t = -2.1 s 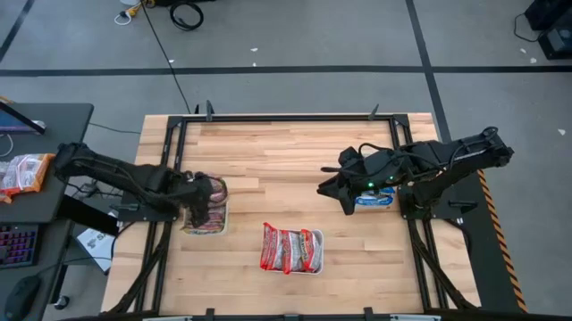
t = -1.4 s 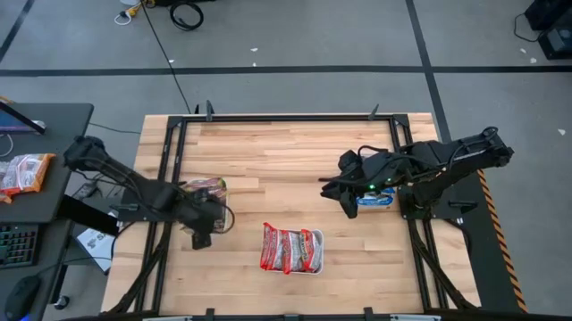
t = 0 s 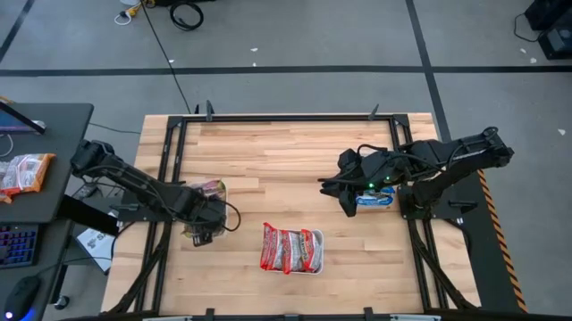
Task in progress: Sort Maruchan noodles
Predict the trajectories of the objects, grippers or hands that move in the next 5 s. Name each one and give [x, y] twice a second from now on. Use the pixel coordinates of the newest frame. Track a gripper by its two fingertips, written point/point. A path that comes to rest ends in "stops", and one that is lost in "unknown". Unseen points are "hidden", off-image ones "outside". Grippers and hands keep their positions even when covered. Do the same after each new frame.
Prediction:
robot's left gripper: [205, 217]/[206, 225] [201, 214]/[201, 214] [200, 207]/[201, 211] [207, 196]/[209, 204] [203, 200]/[206, 217] [203, 209]/[206, 225] [195, 192]/[199, 208] [195, 173]/[203, 186] [197, 195]/[203, 209] [227, 166]/[233, 178] [244, 166]/[244, 166]
robot's right gripper: [321, 192]/[322, 187] [319, 196]/[321, 190] [316, 224]/[316, 218] [318, 228]/[319, 222] [319, 229]/[319, 223] [319, 230]/[319, 224] [323, 237]/[323, 231] [323, 237]/[322, 230] [332, 250]/[331, 244] [330, 219]/[328, 212] [353, 193]/[352, 192]

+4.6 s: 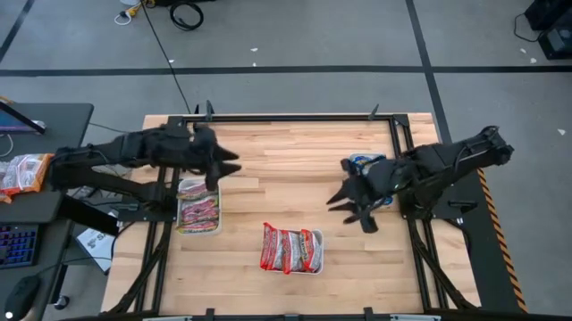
robot's left gripper: [238, 159]/[242, 169] [239, 163]/[240, 163] [230, 162]/[230, 163] [205, 163]/[205, 164] [221, 181]/[221, 183] [226, 189]/[226, 190] stops
robot's right gripper: [329, 213]/[328, 207] [355, 182]/[354, 180] [348, 172]/[348, 170] [362, 187]/[362, 184] [363, 184]/[363, 182] [359, 183]/[359, 182] [361, 181]/[360, 179] [361, 166]/[361, 164] [357, 180]/[357, 178] stops

